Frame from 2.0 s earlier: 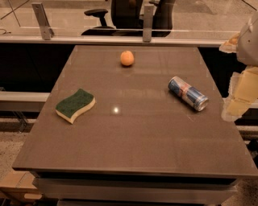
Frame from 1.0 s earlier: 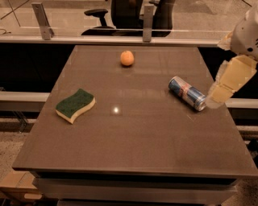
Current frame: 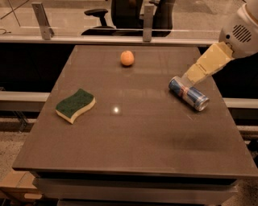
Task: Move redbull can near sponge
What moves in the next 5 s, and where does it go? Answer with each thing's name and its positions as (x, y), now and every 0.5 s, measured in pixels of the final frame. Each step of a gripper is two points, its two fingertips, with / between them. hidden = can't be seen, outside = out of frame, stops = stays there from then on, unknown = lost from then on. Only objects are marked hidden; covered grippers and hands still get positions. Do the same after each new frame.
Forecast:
robot gripper: (185, 83)/(227, 54) (177, 84)/(226, 64) (176, 86)/(224, 68) (175, 88)/(221, 71) (174, 92)/(217, 75) (173, 96)/(213, 77) (171, 98)/(209, 77) (171, 100)/(205, 80) (173, 103)/(201, 86) (178, 101)/(197, 87) (181, 100)/(196, 88)

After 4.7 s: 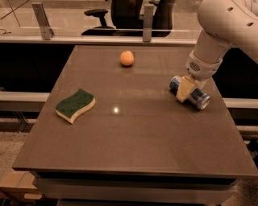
Red Bull can: (190, 93) (190, 92) (190, 87) (190, 80) (189, 72) (182, 73) (178, 75) (171, 80) (155, 89) (139, 94) (125, 99)
robot gripper: (180, 100)/(196, 88) (181, 99)/(195, 88) (181, 95)/(195, 83) (180, 89)/(195, 76) (179, 82)/(194, 68) (173, 83)/(186, 69) (170, 86)/(182, 71) (163, 91)/(175, 76) (148, 99)/(159, 85) (131, 105)/(142, 90) (118, 109)/(129, 95)

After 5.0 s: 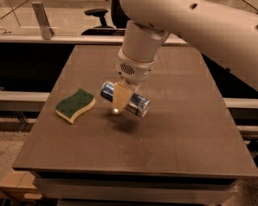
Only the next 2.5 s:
Red Bull can: (125, 99) (122, 100) (119, 101) stops
robot gripper: (118, 109)/(129, 95) (115, 110)/(126, 95) (113, 110)/(123, 96) stops

